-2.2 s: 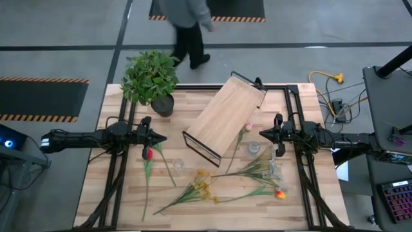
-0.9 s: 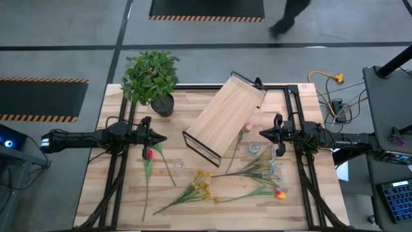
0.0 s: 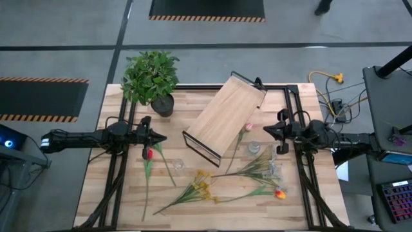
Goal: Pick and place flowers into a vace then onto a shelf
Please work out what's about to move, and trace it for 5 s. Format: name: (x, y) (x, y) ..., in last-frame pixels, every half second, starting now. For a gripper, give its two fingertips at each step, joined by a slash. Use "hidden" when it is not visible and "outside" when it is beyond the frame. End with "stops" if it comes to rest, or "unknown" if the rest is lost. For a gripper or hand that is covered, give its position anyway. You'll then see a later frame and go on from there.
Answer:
red tulip: (147, 177) (147, 177) (147, 177) (147, 177) (147, 177) (147, 177) (147, 177) (147, 177) (146, 177) (156, 162) (166, 148)
robot's left gripper: (166, 138)/(166, 138) (166, 137)/(166, 137) (164, 131)/(162, 138) (161, 135)/(162, 140) (156, 146)/(161, 149) (151, 162)/(158, 164) (146, 170)/(154, 171) (147, 171)/(153, 172) (151, 173)/(152, 173) (157, 168)/(157, 168) (169, 142)/(169, 142)

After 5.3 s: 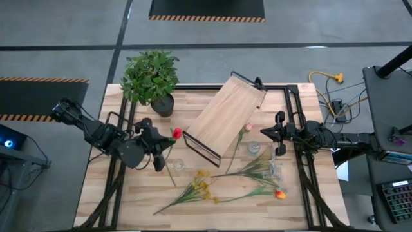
red tulip: (173, 143) (181, 141) (184, 143) (185, 145) (182, 148) (180, 151) (175, 148) (167, 139) (170, 135) stops
small clear glass vase: (179, 165) (179, 165) (179, 165) (178, 164) (177, 163) (175, 161) (173, 159) (169, 156) stops
robot's left gripper: (173, 138)/(173, 139) (179, 132)/(180, 132) (185, 137)/(186, 137) (186, 142)/(186, 142) (184, 140)/(184, 141) (182, 147)/(182, 148) (175, 142)/(175, 142) (167, 136)/(168, 137) (164, 132)/(167, 138) (163, 133)/(166, 139) (156, 134)/(161, 137)
robot's right gripper: (260, 131)/(260, 131) (260, 131)/(260, 131) (260, 131)/(260, 131) (260, 131)/(260, 131) (260, 131)/(260, 131) (264, 127)/(264, 127) (268, 124)/(268, 124) stops

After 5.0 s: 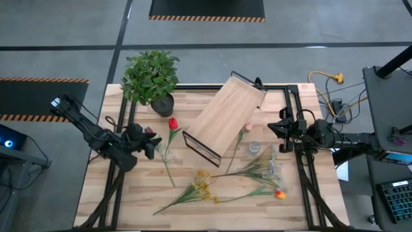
dark purple tulip: (160, 151) (160, 151) (160, 151) (160, 151) (160, 151) (160, 151) (160, 151) (149, 153) (146, 153) (141, 148) (139, 144)
robot's left gripper: (156, 134)/(161, 137) (152, 137)/(158, 138) (149, 137)/(156, 137) (147, 136)/(154, 135) (147, 133)/(154, 132) (149, 136)/(155, 134) (151, 137)/(157, 135) (153, 137)/(153, 137) (153, 137)/(153, 137) (148, 128)/(148, 128) (152, 124)/(152, 124)

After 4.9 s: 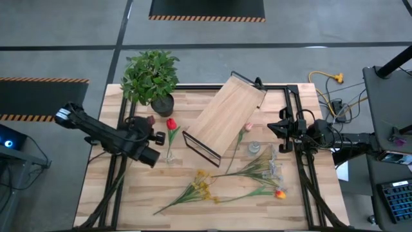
dark purple tulip: (138, 145) (142, 142) (145, 144) (156, 147) (163, 149) (168, 151) (172, 152) stops
robot's left gripper: (152, 125)/(152, 125) (155, 125)/(155, 125) (156, 130)/(156, 130) (164, 138)/(164, 138) (172, 145)/(172, 145) (179, 155)/(179, 155) (171, 145)/(171, 145) (173, 147)/(173, 147) (177, 145)/(177, 146) (177, 144)/(177, 146) (169, 132)/(172, 144)

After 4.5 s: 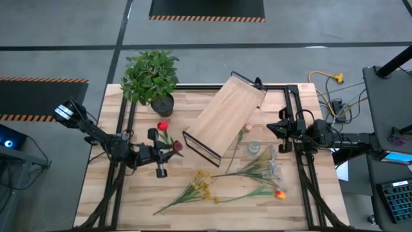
dark purple tulip: (176, 150) (173, 150) (171, 151) (170, 151) (169, 155) (171, 156) (174, 156) stops
robot's left gripper: (177, 144)/(177, 146) (169, 132)/(172, 144) (168, 133)/(172, 146) (163, 132)/(165, 145) (162, 135)/(165, 147) (163, 138)/(165, 151) (158, 143)/(159, 155) (163, 172)/(165, 182) (170, 192)/(176, 204) (176, 200)/(182, 211) (172, 195)/(178, 206)

